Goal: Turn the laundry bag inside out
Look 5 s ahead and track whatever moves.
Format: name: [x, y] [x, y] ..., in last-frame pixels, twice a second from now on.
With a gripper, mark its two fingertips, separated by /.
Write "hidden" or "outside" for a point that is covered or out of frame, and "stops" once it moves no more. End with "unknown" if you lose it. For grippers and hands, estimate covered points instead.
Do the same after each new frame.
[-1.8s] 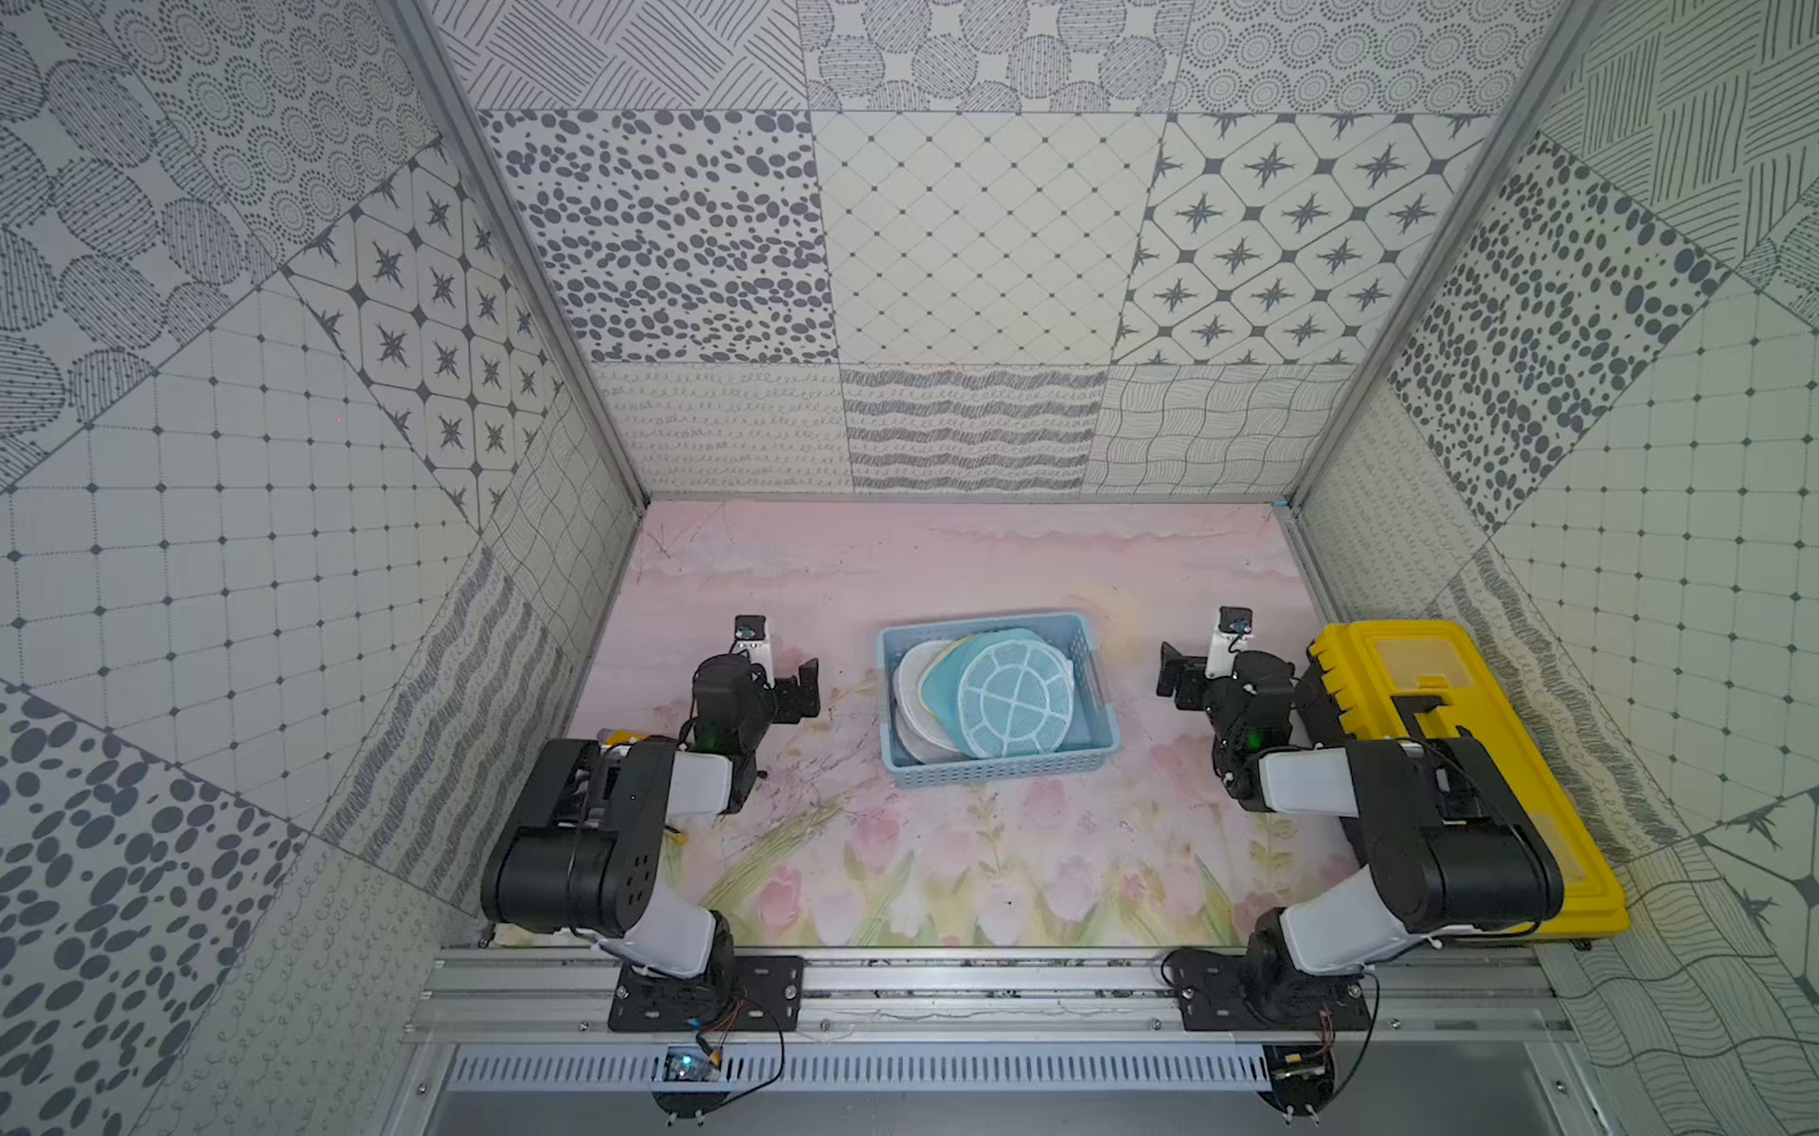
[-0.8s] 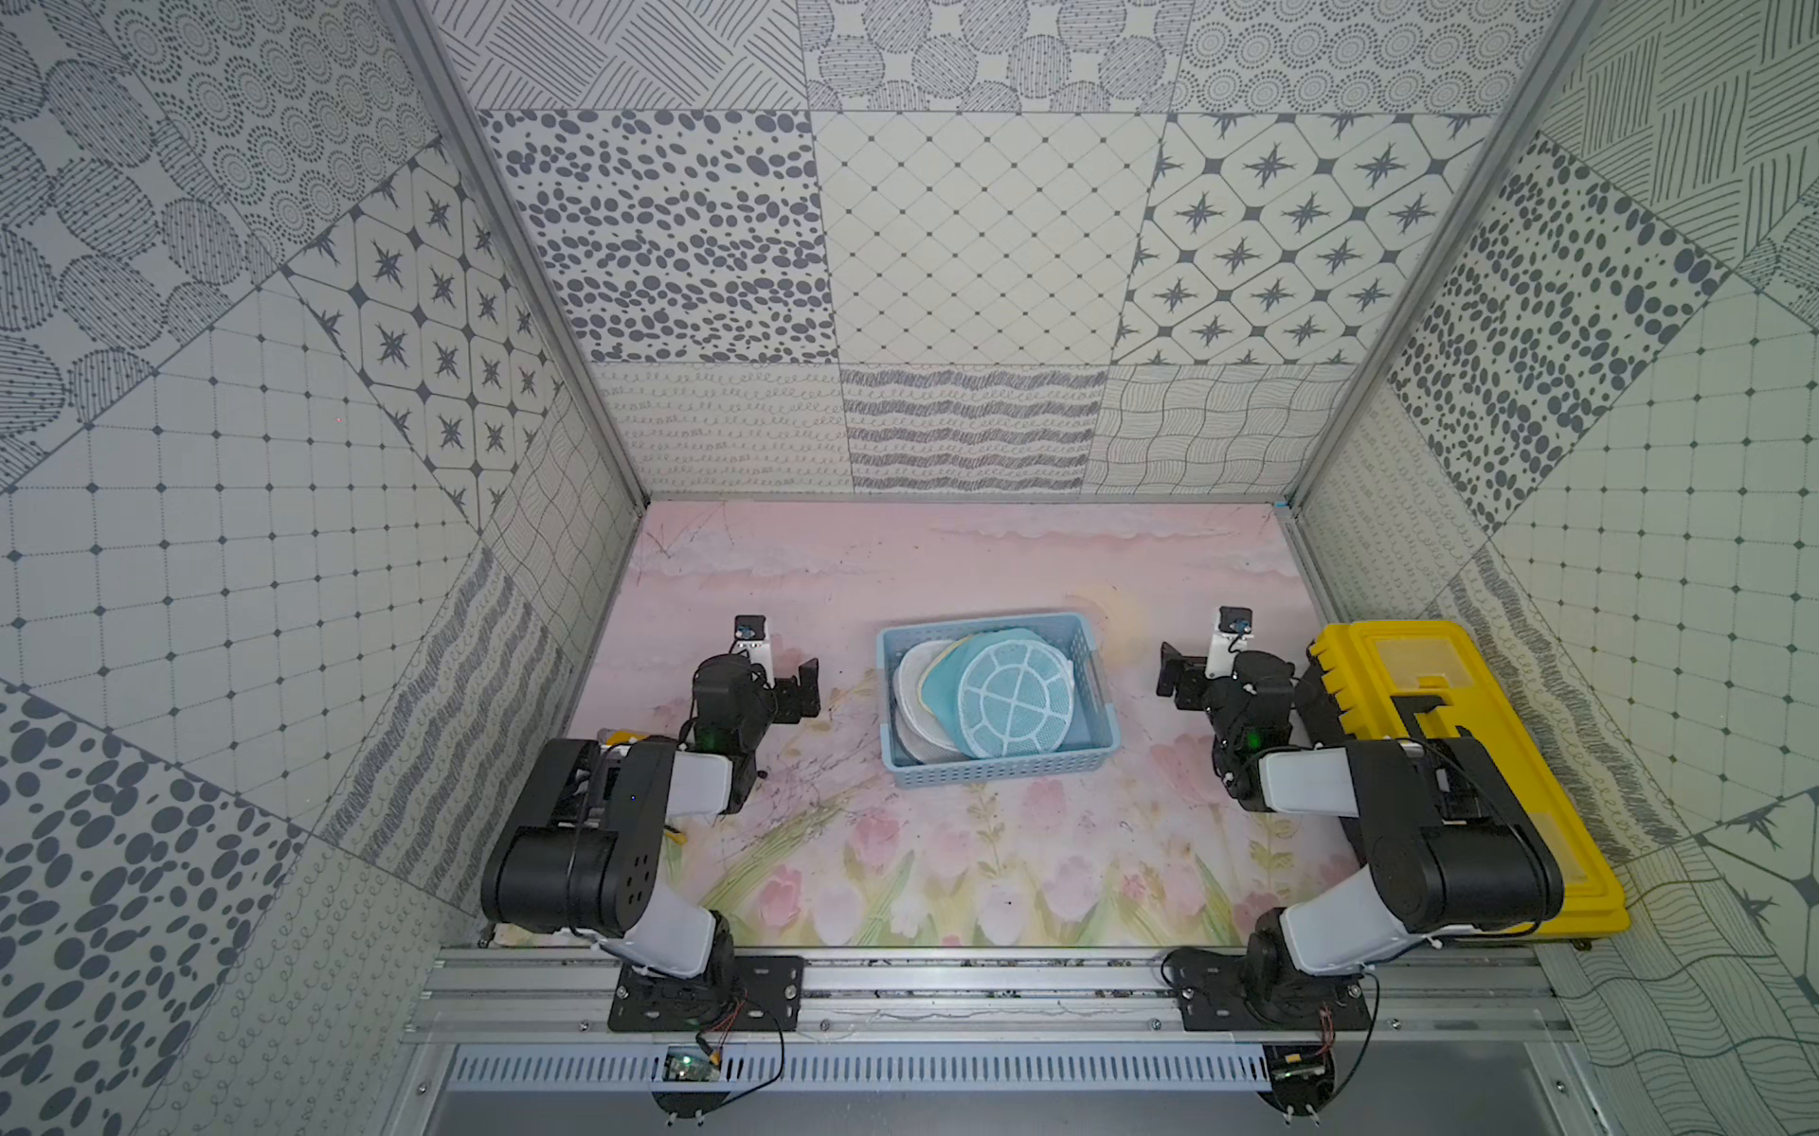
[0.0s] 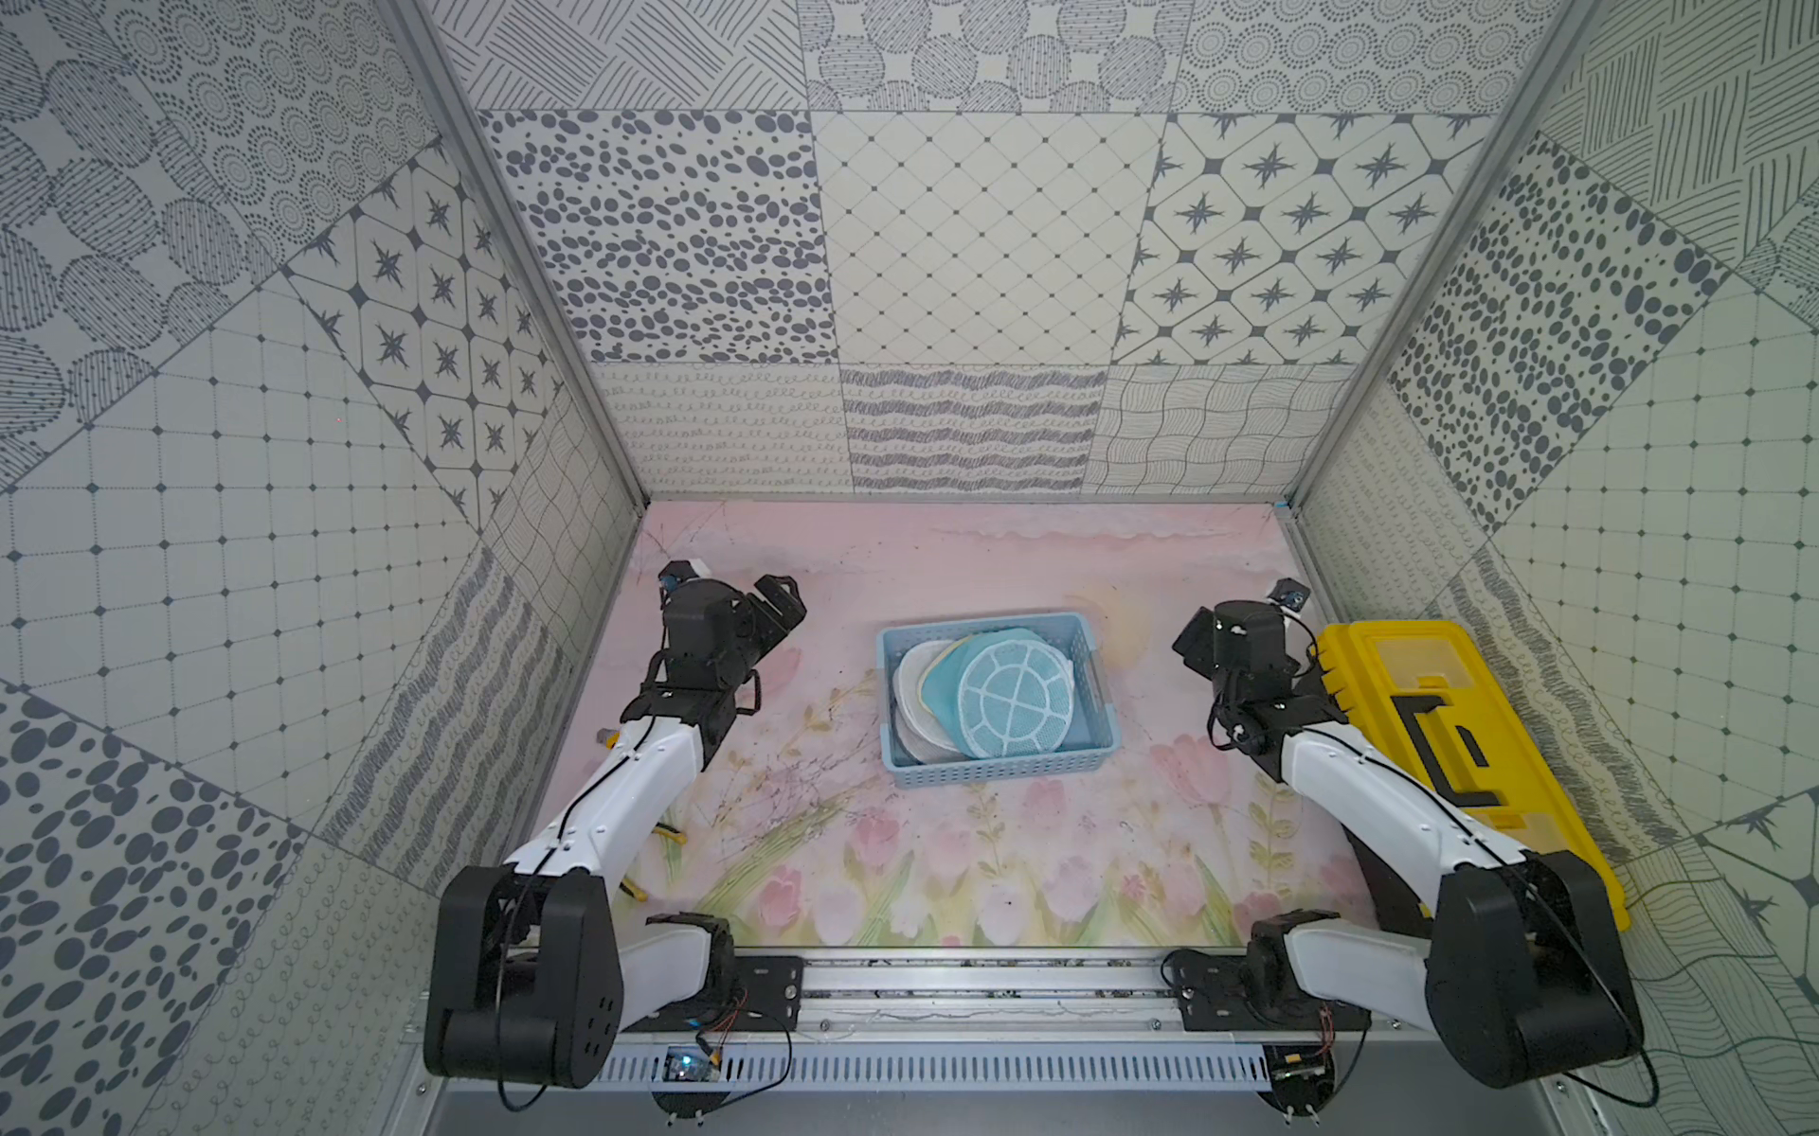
turquoise mesh laundry bag: [1000, 693] [1000, 693] [1000, 693] [1000, 693] [1001, 691] [1002, 682] [994, 683] [986, 684] [995, 638] stops
left gripper: [787, 577]/[804, 616] [964, 639]/[966, 676] [998, 667]/[998, 710] [994, 667]/[994, 708] [993, 666]/[992, 701] [998, 658]/[995, 672] [998, 640]/[993, 653] [998, 622]/[992, 633] [977, 627]/[976, 636] [991, 642]/[991, 650] [1004, 621]/[1004, 630]
right gripper: [1199, 608]/[1174, 648] [1106, 653]/[1097, 699] [1100, 662]/[1094, 710] [1097, 670]/[1093, 719] [1083, 683]/[1083, 734] [1035, 706]/[1048, 757] [1023, 685]/[1033, 721] [1012, 665]/[1018, 684] [1049, 602]/[1050, 610] stops

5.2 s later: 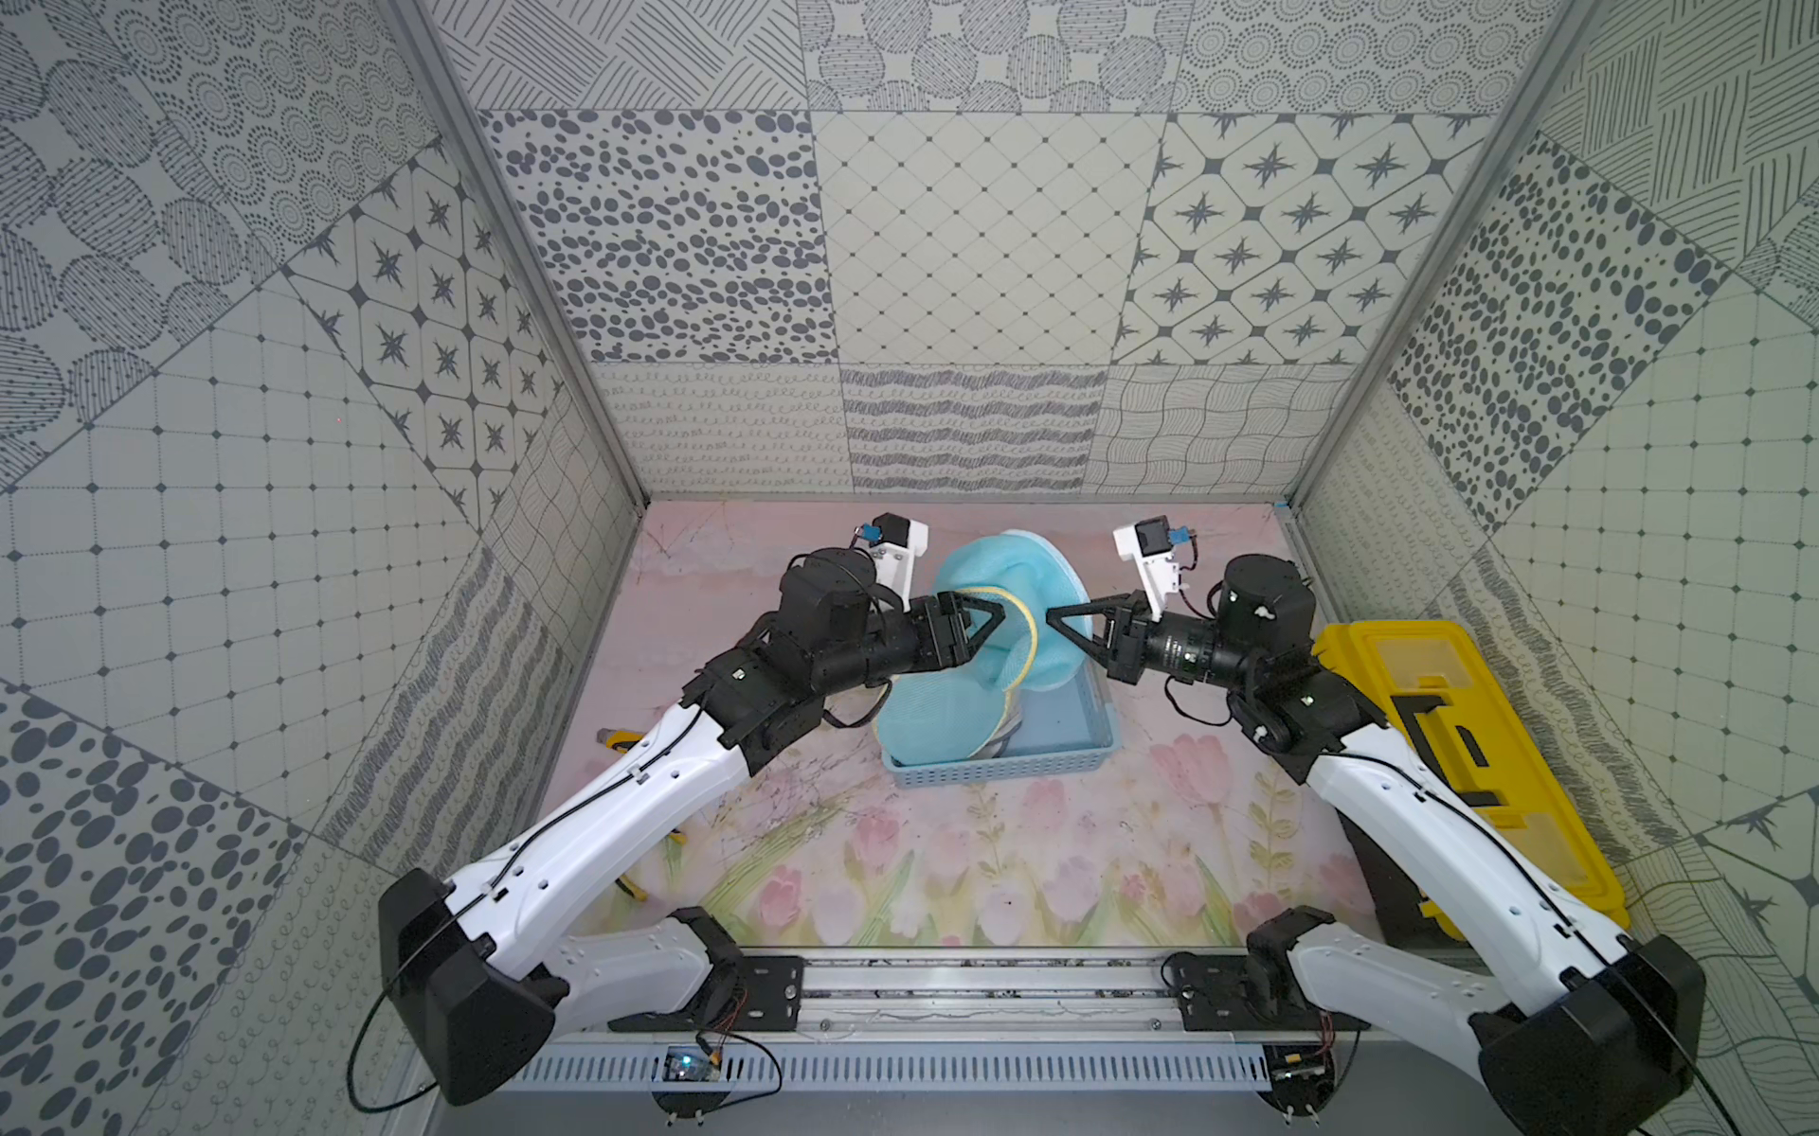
turquoise mesh laundry bag: [989, 642] [989, 642] [983, 636] [978, 638] [972, 639] [974, 622] [983, 596] [983, 585] [979, 585] [969, 600] [977, 647]
left gripper: [1003, 608]/[1003, 616] [995, 653]/[995, 662] [1000, 648]/[1000, 656] [985, 640]/[985, 649] [969, 633]/[969, 642] [961, 618]/[964, 629] [962, 613]/[965, 624] [969, 610]/[972, 621] [969, 606]/[970, 613] [966, 613]/[966, 619] [979, 659]/[979, 664]
right gripper: [1046, 611]/[1046, 619] [1043, 608]/[1043, 616] [1034, 608]/[1034, 616] [1027, 611]/[1027, 619] [1020, 613]/[1020, 622] [1021, 602]/[1021, 610] [1026, 586]/[1026, 594] [1025, 576]/[1025, 585] [1036, 572]/[1036, 587] [1071, 583]/[1052, 602] [1057, 596]/[1024, 638]

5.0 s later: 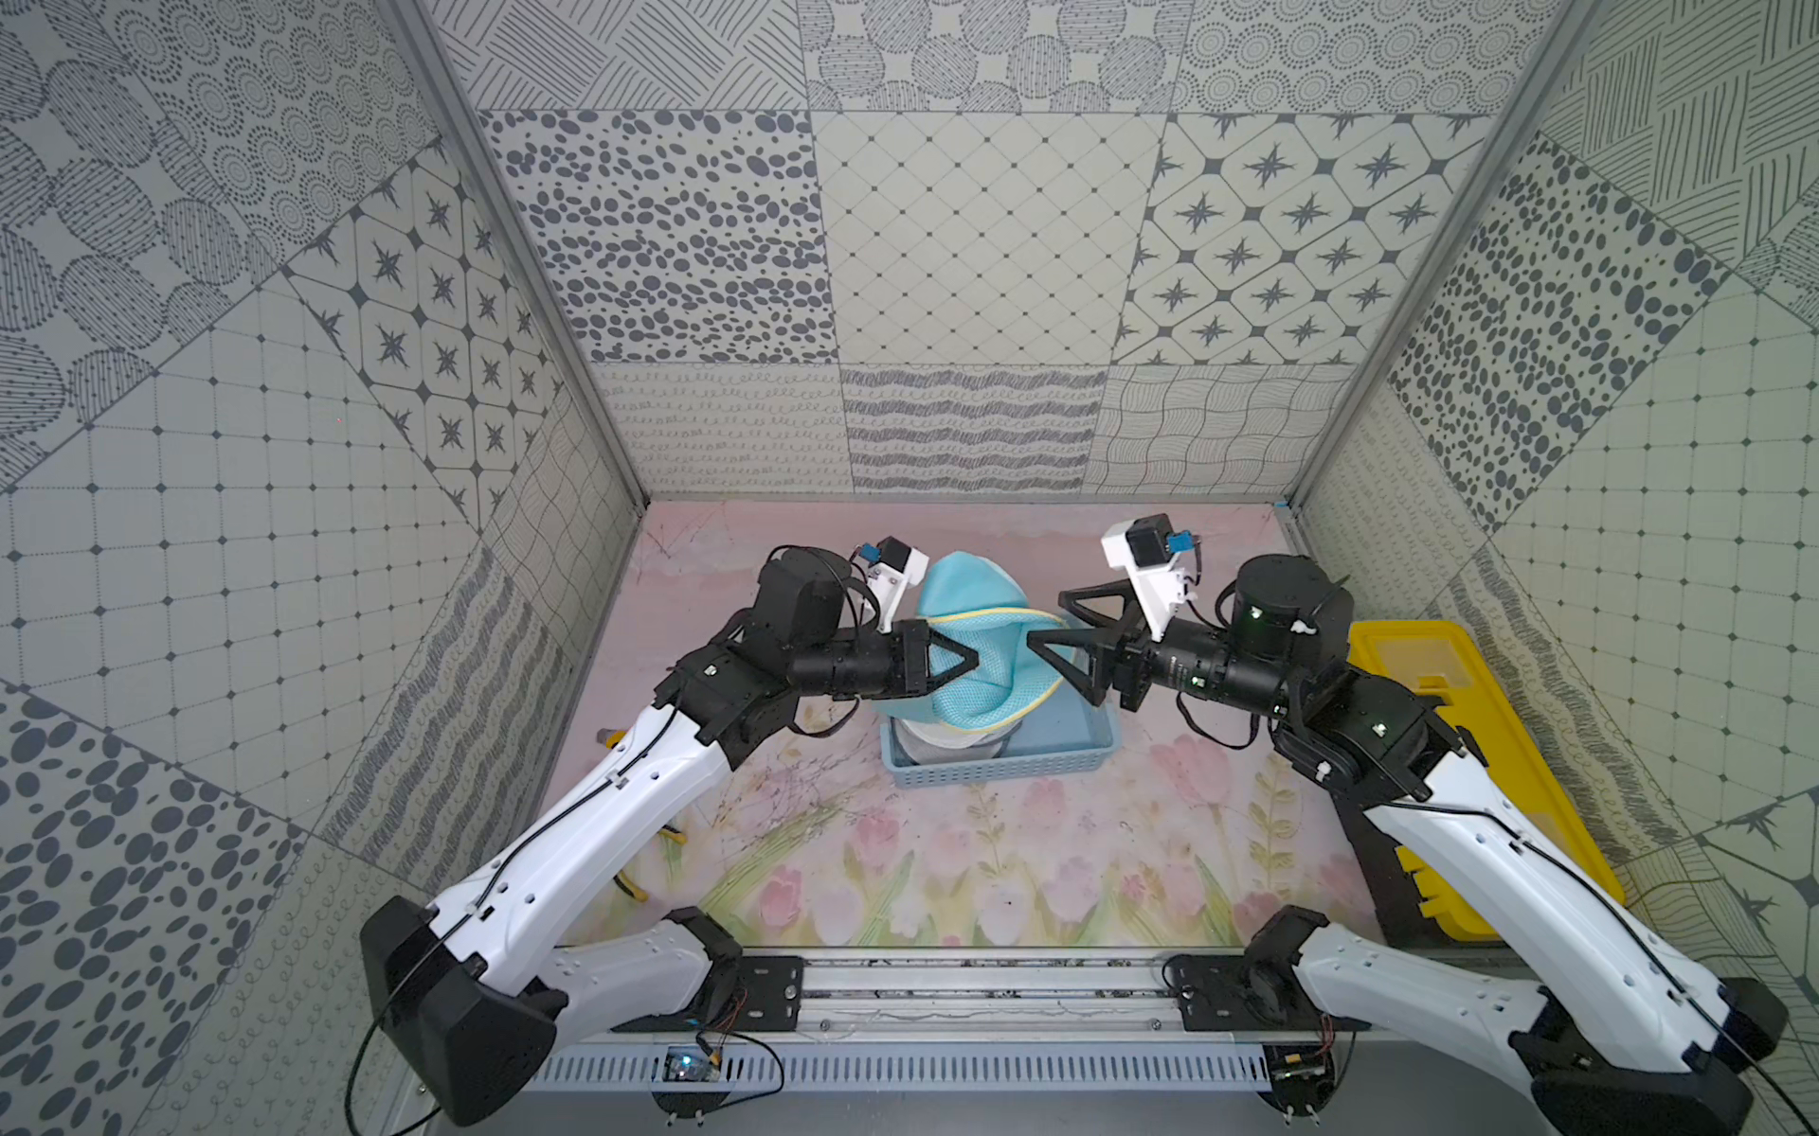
turquoise mesh laundry bag: [975, 645] [1004, 682] [996, 674] [984, 662] [973, 651] [969, 624] [966, 596] [980, 588] [986, 608] stops
left gripper: [978, 656]/[978, 662] [994, 693]/[994, 702] [980, 686]/[980, 694] [964, 676]/[964, 682] [947, 665]/[947, 671] [949, 640]/[949, 647] [952, 613]/[952, 622] stops
right gripper: [1060, 594]/[1026, 636] [1009, 634]/[994, 660] [1030, 631]/[1010, 652] [1056, 625]/[1030, 642] [1081, 619]/[1050, 631] [1027, 619]/[1010, 629] [966, 619]/[966, 628] [993, 610]/[993, 618] [1003, 629]/[1003, 637] stops

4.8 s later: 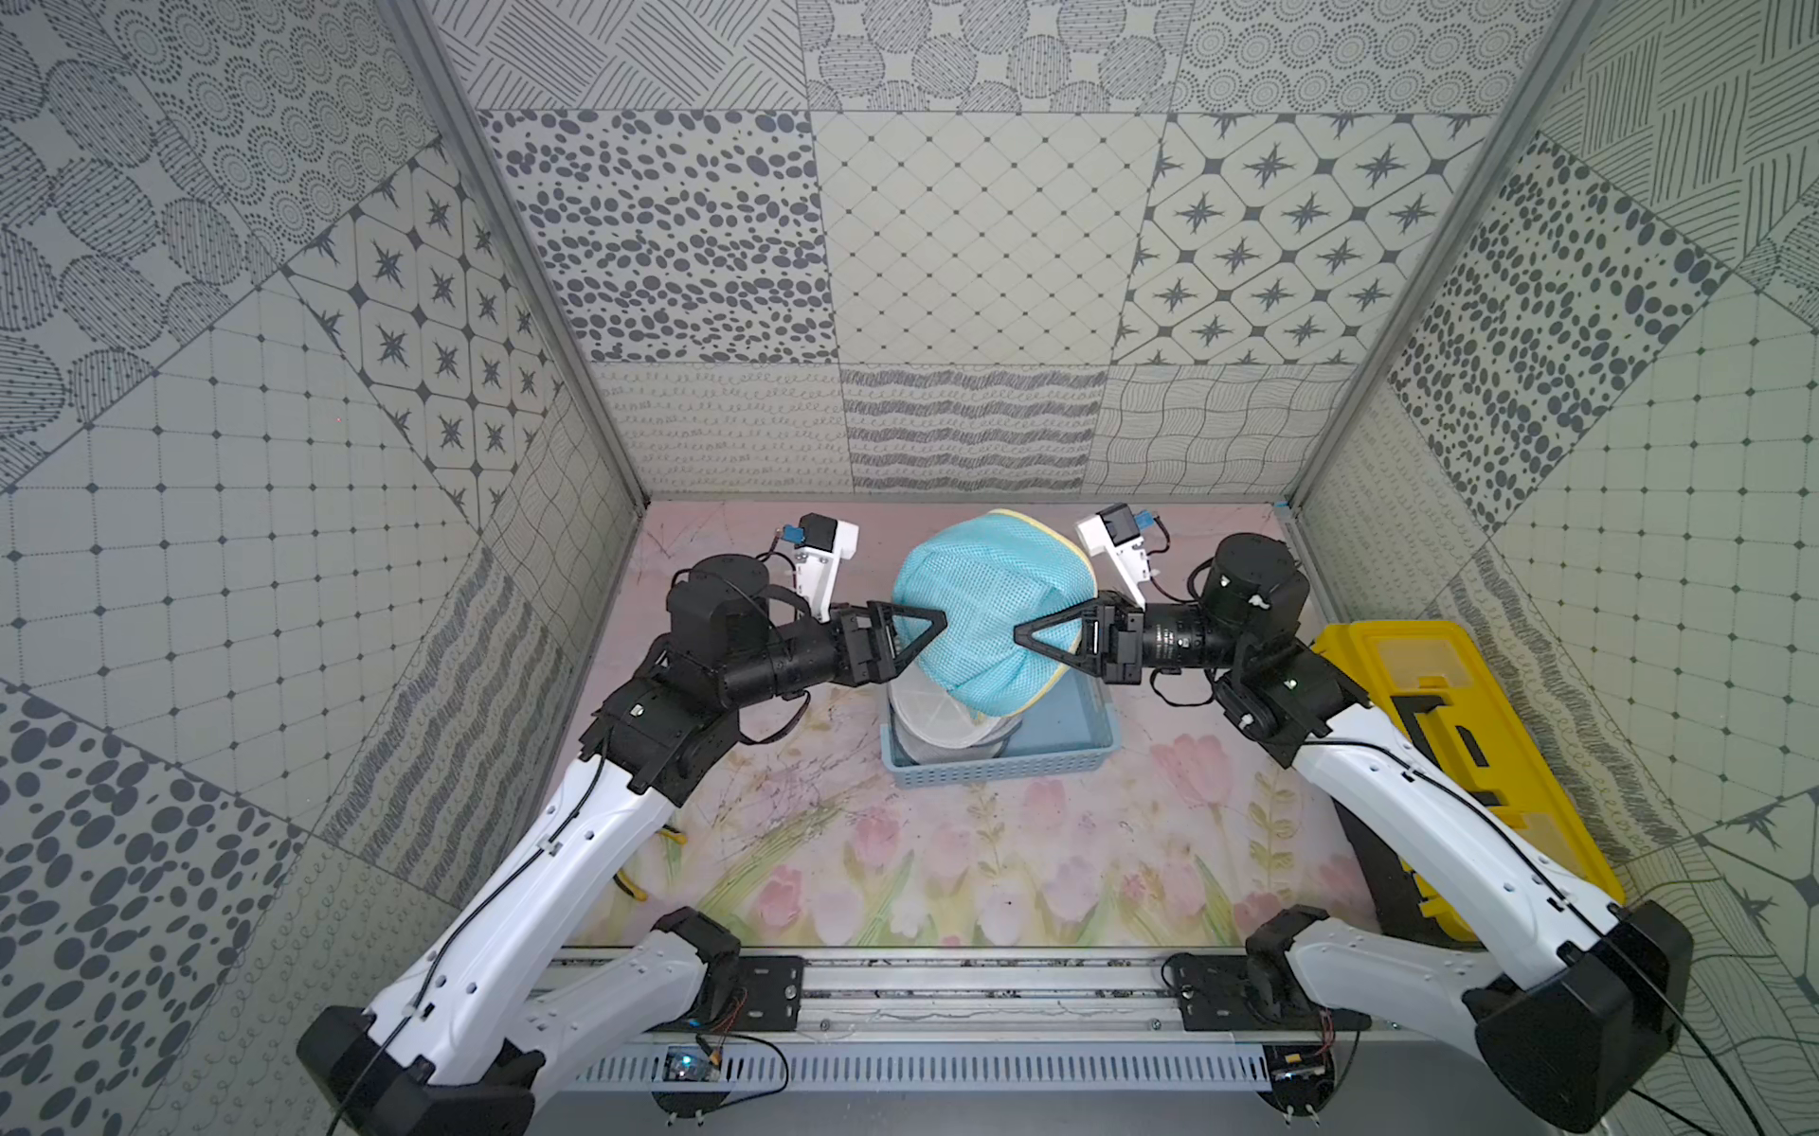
turquoise mesh laundry bag: [992, 608] [981, 605] [978, 605] [972, 613] [936, 595] [920, 582] [927, 579] [943, 593] [960, 594] [974, 593] [981, 618]
left gripper: [946, 613]/[946, 622] [944, 616]/[944, 625] [952, 608]/[952, 616] [958, 611]/[958, 619] [920, 599]/[922, 607] [906, 590]/[908, 598] [906, 597]/[909, 605] [935, 609]/[936, 618] [948, 604]/[949, 613] [950, 600]/[953, 608] [955, 630]/[957, 638]
right gripper: [1012, 628]/[1012, 636] [998, 622]/[998, 630] [992, 619]/[992, 628] [983, 633]/[983, 642] [998, 640]/[998, 649] [957, 658]/[957, 666] [985, 644]/[985, 652] [1011, 617]/[1011, 629] [1030, 622]/[1030, 635] [1047, 634]/[1047, 645] [1051, 611]/[1051, 621]

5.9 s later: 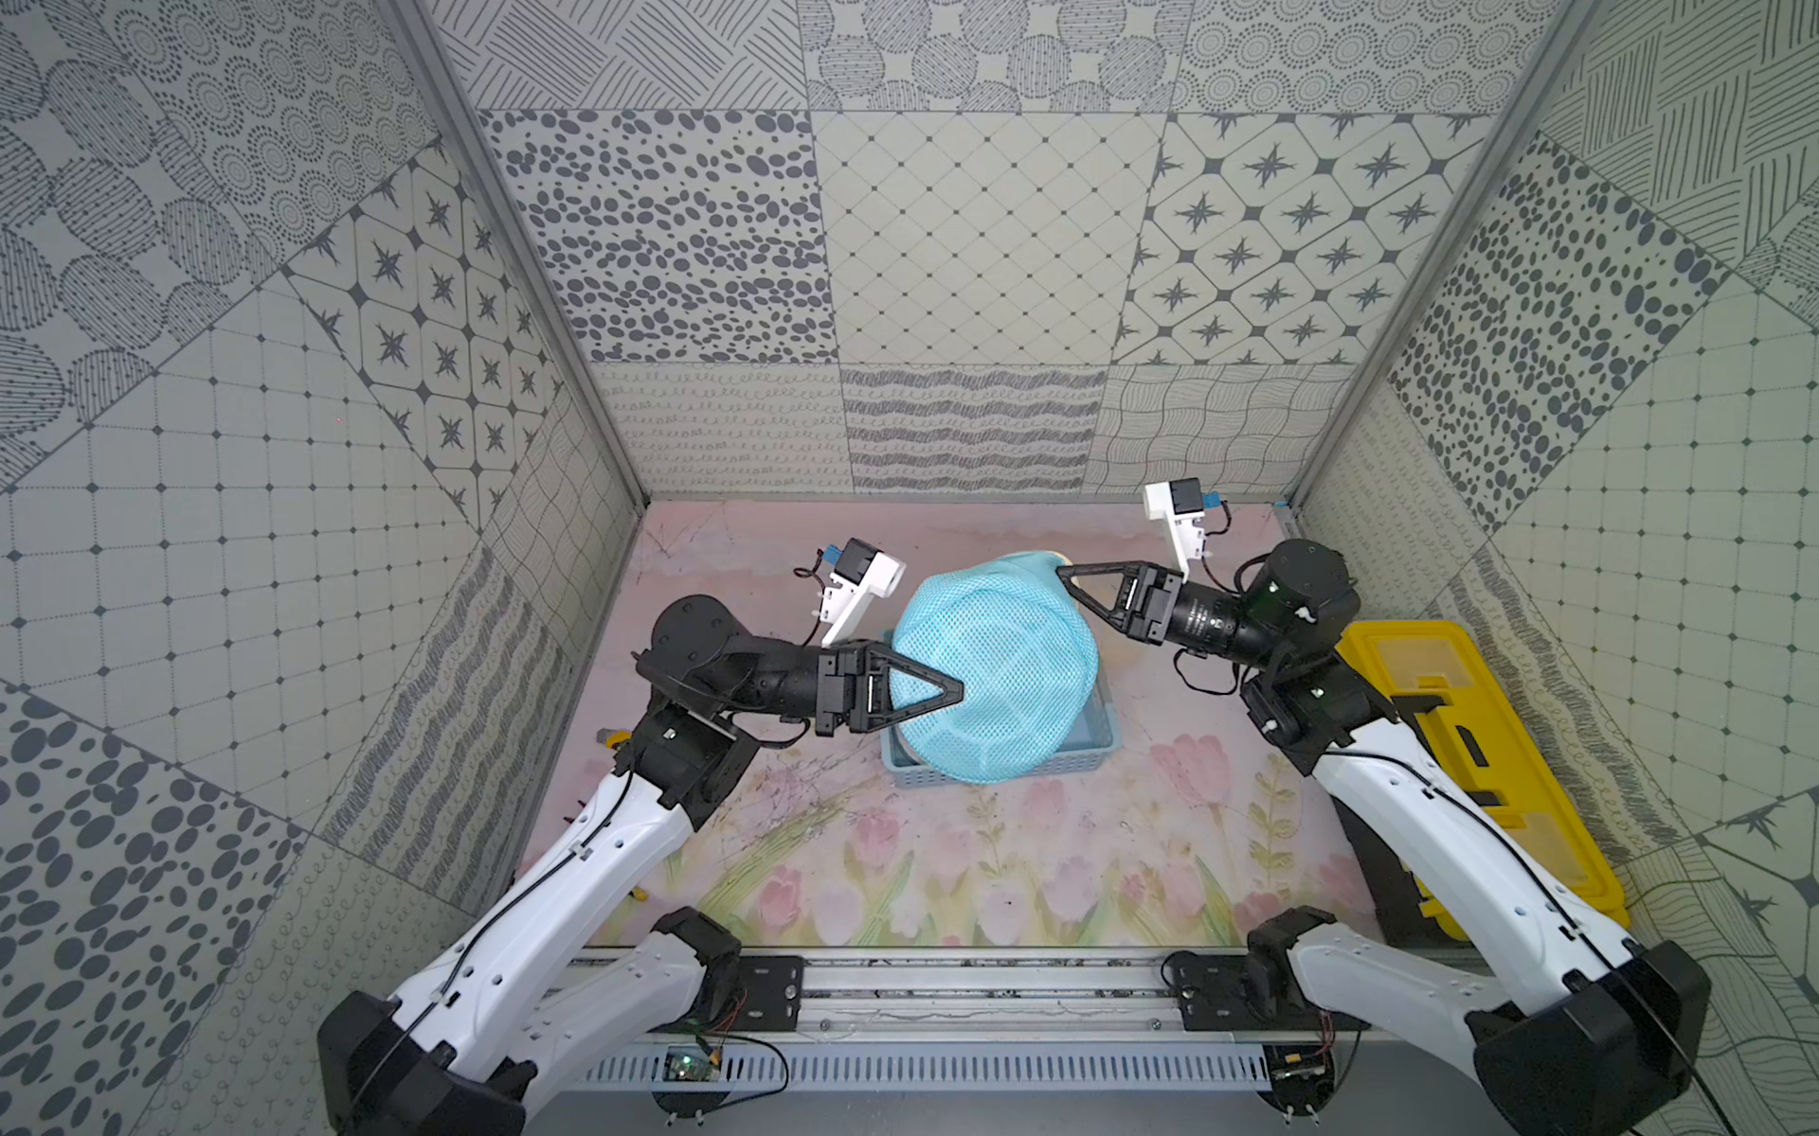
turquoise mesh laundry bag: [995, 665] [953, 633] [912, 601] [881, 578] [867, 568] [862, 567] [891, 570] [929, 562] stops
left gripper: [964, 684]/[964, 693] [936, 639]/[938, 647] [909, 593]/[913, 601] [887, 562]/[893, 570] [875, 553]/[880, 562] [867, 549]/[873, 558] [861, 575]/[867, 584] [873, 630]/[878, 640] [892, 651]/[909, 665] [868, 635]/[914, 659] [881, 632]/[919, 657]
right gripper: [1057, 568]/[1057, 577] [1018, 581]/[1018, 590] [979, 594]/[979, 603] [950, 594]/[951, 608] [937, 574]/[941, 603] [918, 560]/[920, 586] [920, 544]/[918, 553] [956, 522]/[954, 531] stops

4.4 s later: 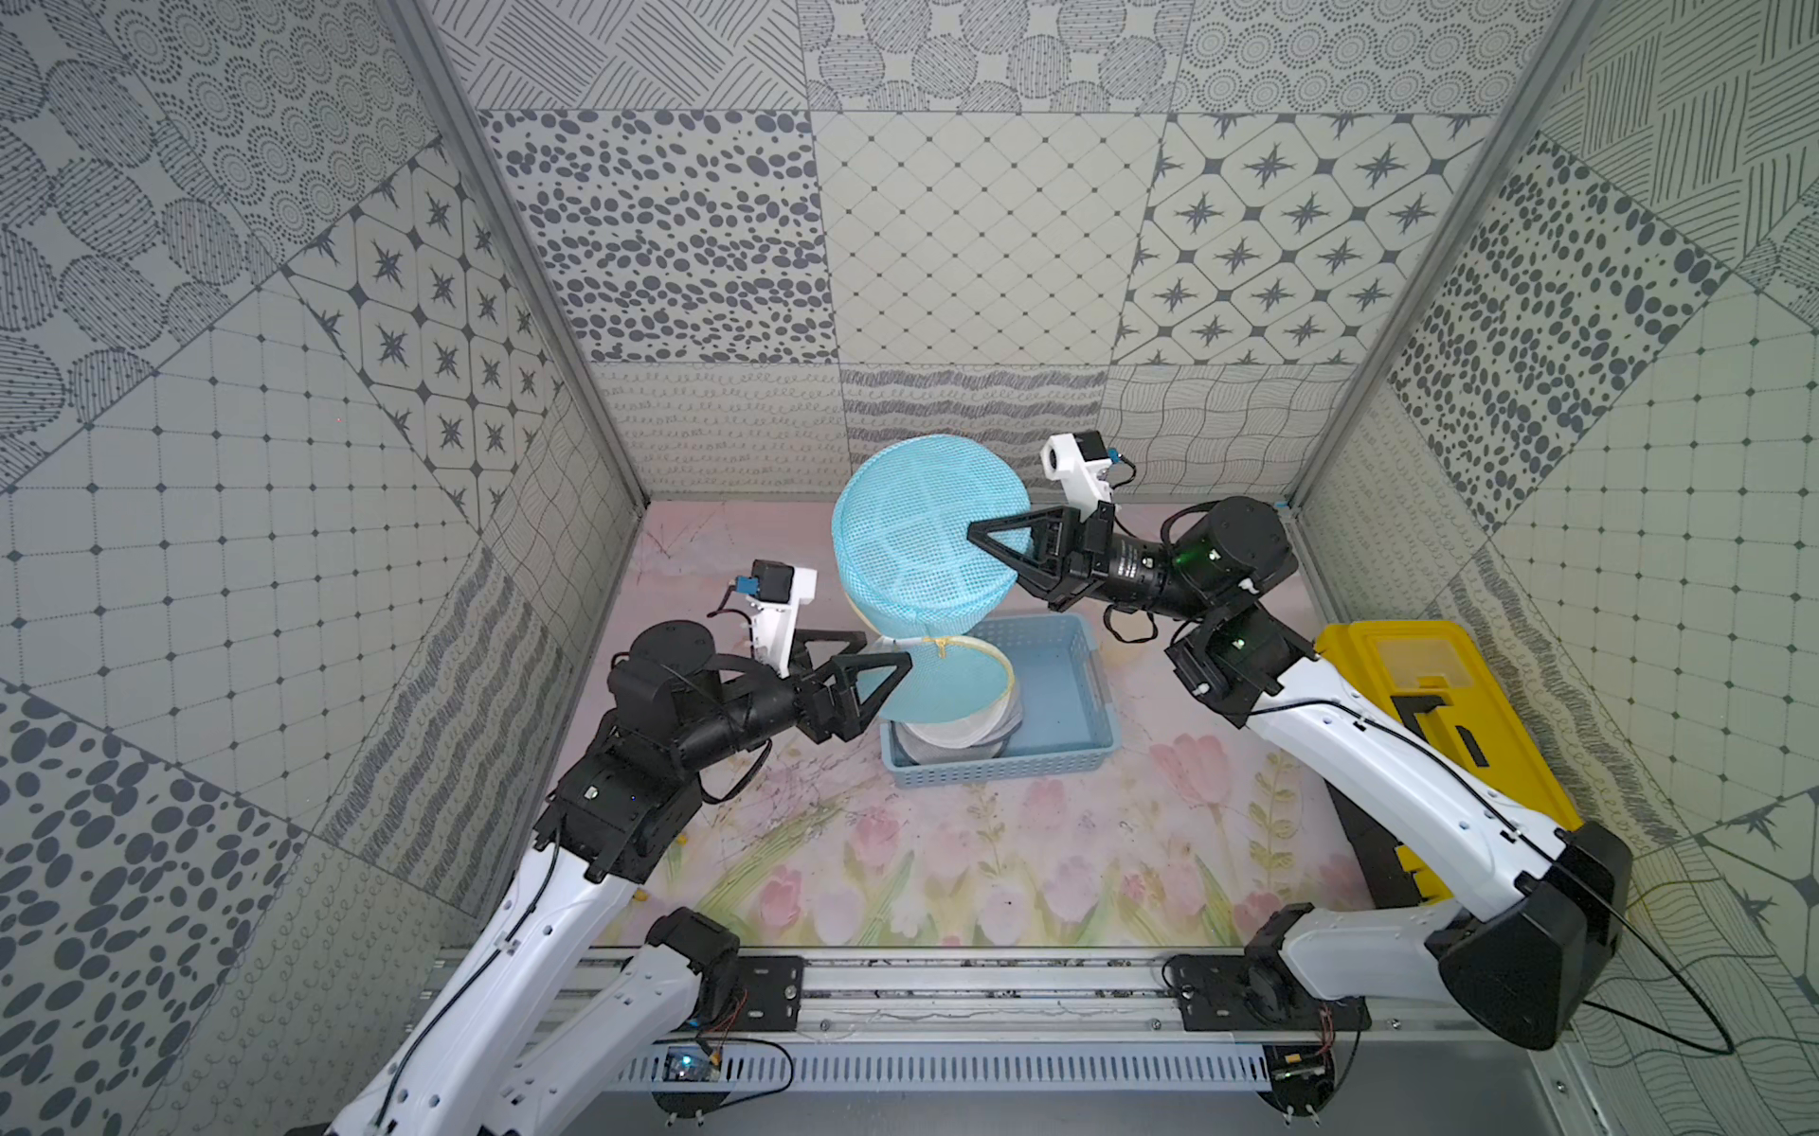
turquoise mesh laundry bag: [929, 559] [929, 557] [918, 574] [904, 661] [902, 703] [904, 727] [904, 729] [900, 729] [895, 725] stops
left gripper: [867, 636]/[912, 659] [873, 630]/[921, 659] [912, 639]/[912, 648] [915, 667]/[915, 676] [921, 682]/[921, 689] stops
right gripper: [966, 523]/[966, 531] [966, 523]/[966, 531] [958, 520]/[958, 528] [984, 546]/[996, 578] [985, 615]/[981, 645] [975, 679]/[952, 702] [953, 680]/[934, 704] [940, 685]/[929, 702] [934, 688]/[932, 696] [948, 678]/[948, 687] [975, 676]/[975, 684]

